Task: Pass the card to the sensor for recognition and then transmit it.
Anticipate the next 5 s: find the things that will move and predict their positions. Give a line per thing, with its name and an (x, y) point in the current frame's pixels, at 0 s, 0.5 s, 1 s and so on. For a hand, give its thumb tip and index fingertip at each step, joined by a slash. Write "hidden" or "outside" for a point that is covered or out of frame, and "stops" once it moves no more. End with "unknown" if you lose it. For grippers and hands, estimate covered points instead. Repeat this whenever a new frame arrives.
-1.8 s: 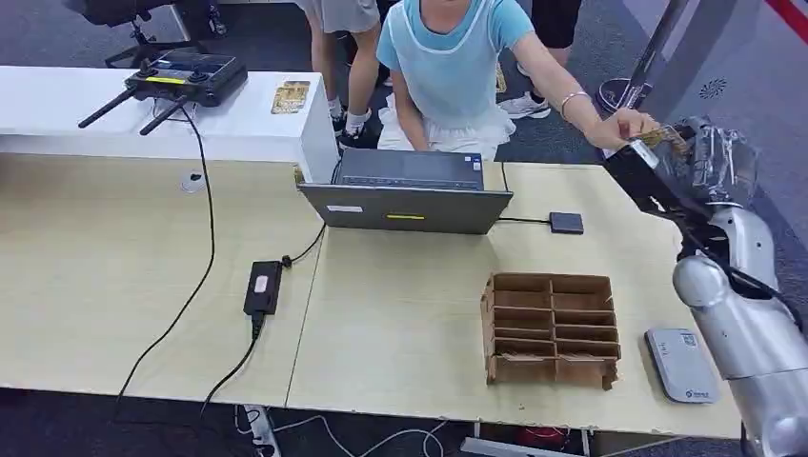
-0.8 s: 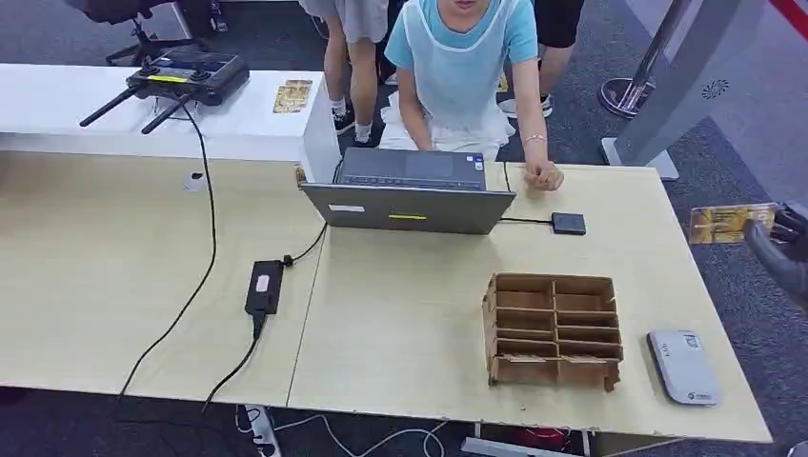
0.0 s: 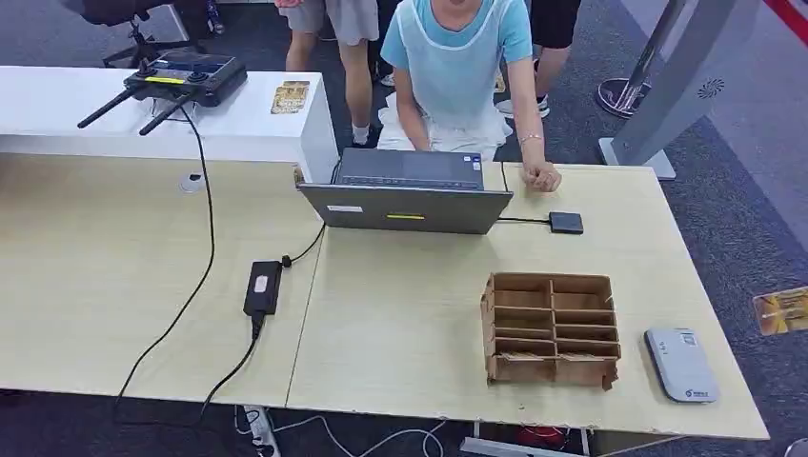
gold patterned card: (797, 309) (776, 319) (755, 329) (738, 337) (724, 342) (710, 348) (699, 353) (691, 359) (689, 360) (686, 357) (684, 351)
robot hand: outside outside (764, 332)/(781, 324) (755, 336)/(772, 328) (741, 341)/(757, 334) (727, 347)/(742, 340) (715, 353)/(730, 346) (706, 357)/(721, 352) (702, 359)/(717, 353) (699, 355)/(715, 349) (698, 349)/(713, 343)

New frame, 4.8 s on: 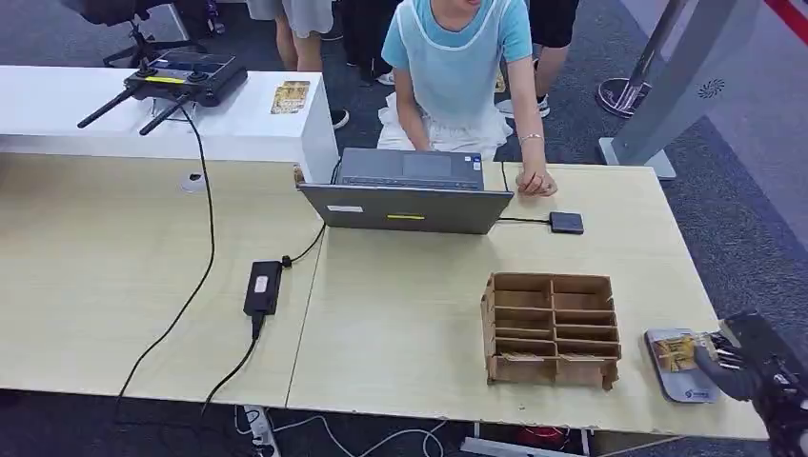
gold patterned card: (684, 352) (684, 348) (688, 352) (689, 355) (688, 348) (688, 340) (690, 318) (670, 250) (645, 172) (610, 109) (537, 112)
robot hand: (698, 351)/(713, 345) (697, 346)/(713, 340) (702, 351)/(716, 346) (704, 353)/(718, 348) (702, 346)/(717, 342) (702, 339)/(717, 334) (706, 317)/(721, 312) (685, 251)/(695, 243) (657, 175)/(660, 163) (619, 115)/(618, 99) (542, 116)/(544, 97)
human right hand: (543, 183)/(549, 193) (543, 183)/(549, 193) (543, 183)/(549, 193) (543, 183)/(549, 193) (543, 183)/(549, 193) (543, 183)/(549, 193) (543, 183)/(549, 193) (544, 182)/(552, 193) (546, 181)/(554, 192) (547, 176)/(555, 188) (542, 155)/(548, 168)

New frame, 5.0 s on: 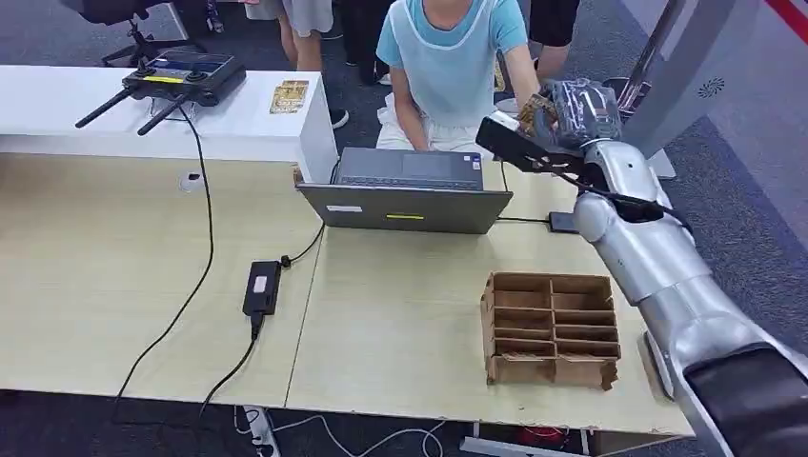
gold patterned card: (537, 112) (527, 112) (529, 110) (539, 105) (545, 112) (555, 162) (549, 166) (543, 169) stops
robot hand: (542, 116)/(544, 97) (530, 118)/(534, 99) (526, 131)/(550, 88) (526, 151)/(582, 69) (631, 213)/(651, 163) (674, 404)/(673, 300) (663, 407)/(708, 332) (655, 412)/(725, 358) (651, 419)/(671, 356) (615, 405)/(630, 329) (588, 400)/(585, 328)
human right hand: (542, 155)/(548, 168) (524, 127)/(530, 140) (524, 114)/(533, 127) (538, 111)/(549, 124) (553, 116)/(561, 130) (559, 159)/(569, 177) (554, 167)/(563, 184) (549, 172)/(557, 190) stops

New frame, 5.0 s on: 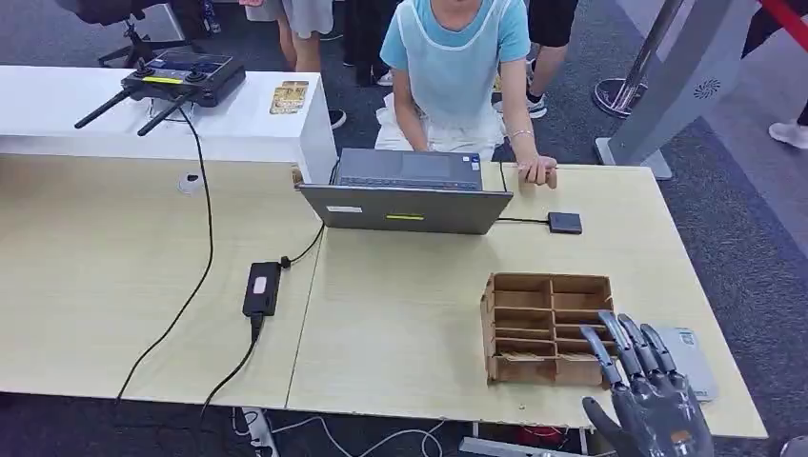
robot hand: (588, 400)/(585, 328) (577, 393)/(569, 321) (572, 393)/(563, 319) (566, 374)/(559, 331) (562, 379)/(554, 314) (565, 377)/(557, 311) (571, 373)/(567, 312) (573, 372)/(569, 322) (574, 372)/(569, 316) (578, 375)/(577, 317) (581, 370)/(586, 338)

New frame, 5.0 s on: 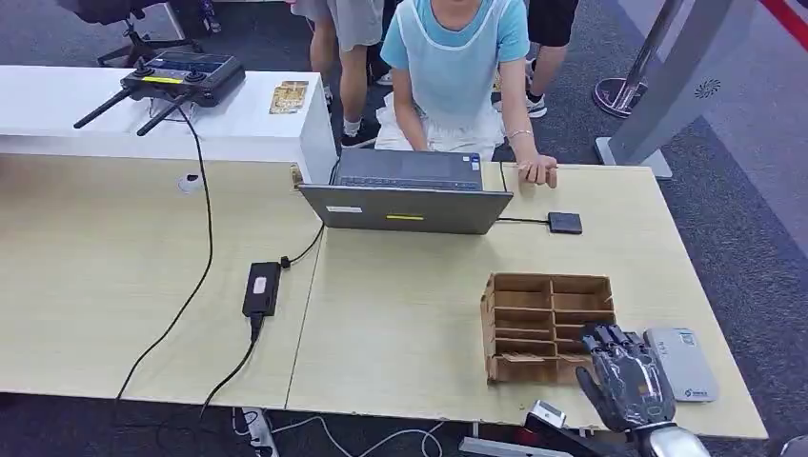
gold patterned card: (585, 362) (585, 362) (584, 361) (583, 359) (583, 354) (583, 350) (581, 350) (573, 307) (562, 199) (552, 91) (497, 75)
robot hand: (581, 370)/(586, 338) (581, 371)/(586, 340) (581, 367)/(585, 344) (581, 363)/(584, 348) (581, 357)/(584, 347) (582, 353)/(586, 343) (584, 354)/(587, 343) (578, 311)/(581, 300) (564, 203)/(567, 190) (550, 95)/(554, 81) (502, 82)/(493, 60)

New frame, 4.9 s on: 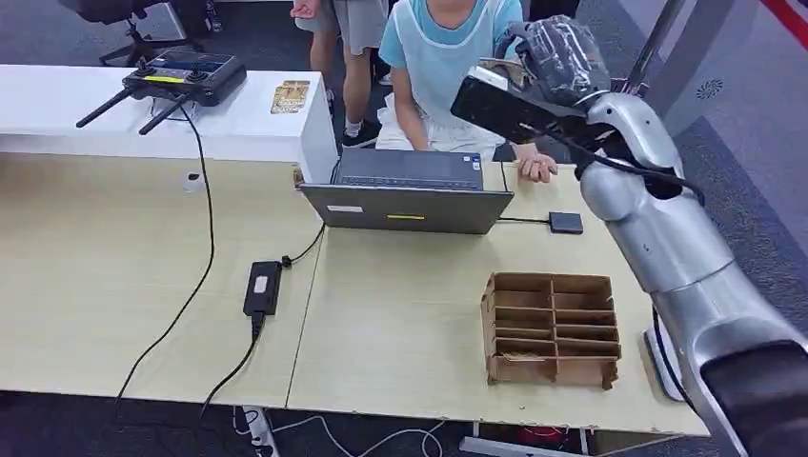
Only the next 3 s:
gold patterned card: (502, 71) (475, 92) hidden hidden hidden (502, 124) (553, 160)
robot hand: (509, 78)/(500, 56) (476, 96)/(463, 78) (476, 112)/(466, 97) (471, 115)/(461, 99) (472, 109)/(498, 51) (502, 136)/(543, 54) (545, 184)/(567, 115)
human right hand: (545, 164)/(555, 173) (515, 150)/(524, 169) (468, 133)/(476, 151) (466, 129)/(469, 148) (467, 121)/(474, 135) (500, 134)/(512, 144) (547, 163)/(559, 173)

